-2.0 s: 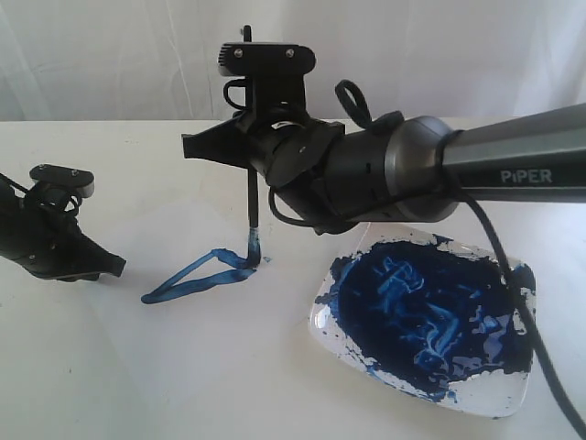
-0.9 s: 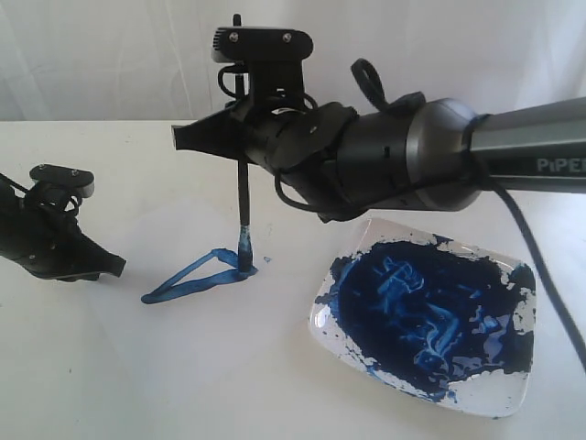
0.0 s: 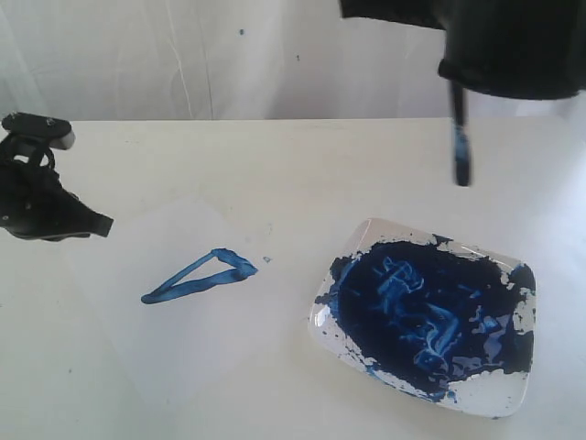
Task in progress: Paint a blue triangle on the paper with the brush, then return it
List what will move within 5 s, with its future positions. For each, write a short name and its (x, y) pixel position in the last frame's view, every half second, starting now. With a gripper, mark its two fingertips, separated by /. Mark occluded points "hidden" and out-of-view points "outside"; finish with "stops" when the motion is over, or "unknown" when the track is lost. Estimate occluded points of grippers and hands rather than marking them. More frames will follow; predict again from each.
black paintbrush: (455, 53) (497, 93) (491, 85) (504, 167) (486, 226) (471, 253) (462, 260) (454, 262) stops
robot's left gripper: (120, 156)/(123, 157) (86, 131)/(89, 132) (85, 147)/(88, 148) (87, 144)/(90, 145) (87, 142)/(90, 143) (89, 137)/(92, 137) (92, 135)/(95, 136) (92, 135)/(95, 135) (40, 81)/(44, 82) outside outside
robot's right gripper: outside (480, 30)/(496, 24) outside (522, 124)/(526, 132) (507, 188)/(510, 197) (486, 211)/(490, 219) (491, 216)/(499, 227) (488, 204)/(507, 230) (550, 118)/(550, 118) outside outside

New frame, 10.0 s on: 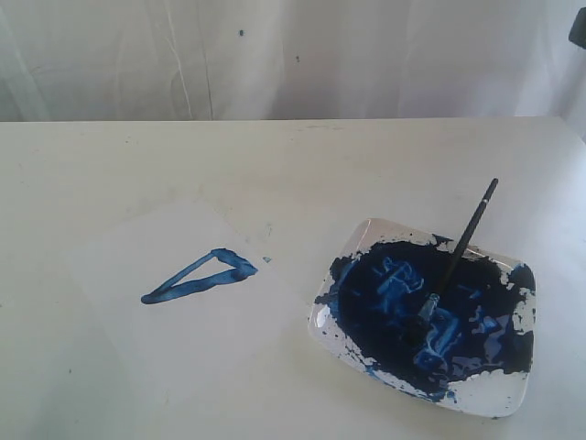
robot's right gripper: (580, 27)/(580, 27) (577, 27)/(577, 27) (577, 27)/(577, 27) (575, 47)/(575, 47) outside outside (573, 314)/(573, 314) (573, 315)/(573, 315) outside outside outside

